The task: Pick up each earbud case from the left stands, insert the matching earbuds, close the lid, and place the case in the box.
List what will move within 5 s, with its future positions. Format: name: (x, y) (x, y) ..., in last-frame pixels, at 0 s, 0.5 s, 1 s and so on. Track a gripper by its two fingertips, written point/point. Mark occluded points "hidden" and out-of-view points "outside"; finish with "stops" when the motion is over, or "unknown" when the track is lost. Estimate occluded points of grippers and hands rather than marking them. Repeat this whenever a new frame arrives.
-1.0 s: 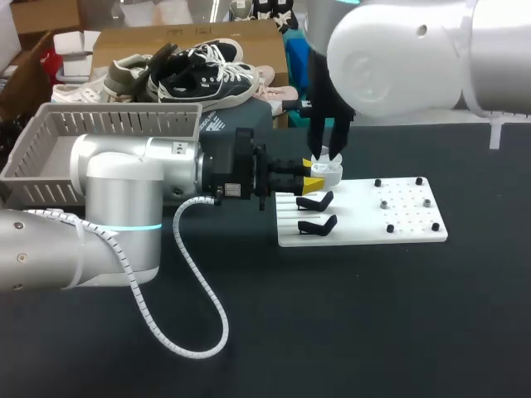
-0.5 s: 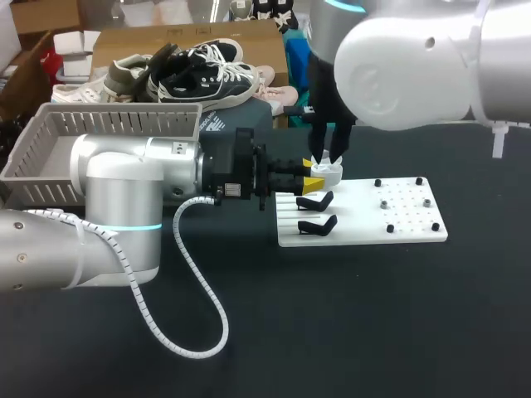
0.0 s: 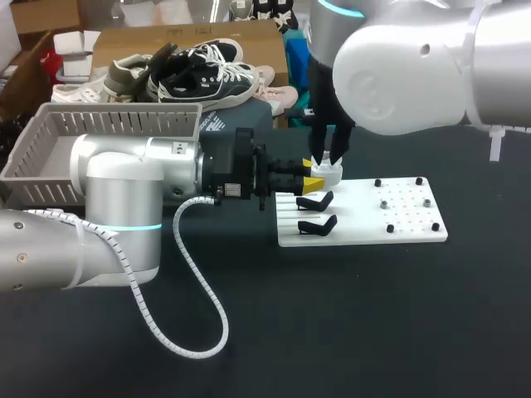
white earbud case: (327, 172) (327, 172) (327, 172) (327, 172) (327, 172) (327, 172) (327, 172) (327, 172) (327, 172) (318, 167) (300, 160)
robot's left gripper: (321, 171)/(322, 181) (321, 171)/(322, 181) (322, 171)/(323, 181) (321, 171)/(322, 181) (321, 171)/(322, 181) (321, 171)/(322, 181) (321, 171)/(322, 181) (321, 171)/(322, 181) (321, 171)/(322, 181) (321, 171)/(322, 181) (297, 160)/(299, 170)
robot's right gripper: (322, 162)/(330, 161) (318, 165)/(327, 164) (319, 167)/(329, 166) (310, 161)/(339, 160) (325, 132)/(378, 137) (334, 140)/(385, 145) (336, 149)/(388, 153) (340, 151)/(392, 156) (341, 152)/(394, 158) (363, 130)/(417, 136) (393, 147)/(446, 150)

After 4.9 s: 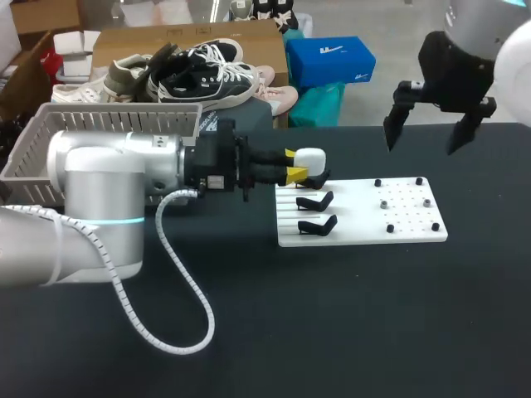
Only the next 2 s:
white earbud case: (309, 162) (261, 154) (197, 145) (166, 139) (147, 136)
robot's left gripper: (304, 161)/(305, 171) (253, 155)/(256, 163) (187, 147)/(194, 153) (144, 146)/(153, 149) (137, 136)/(148, 139)

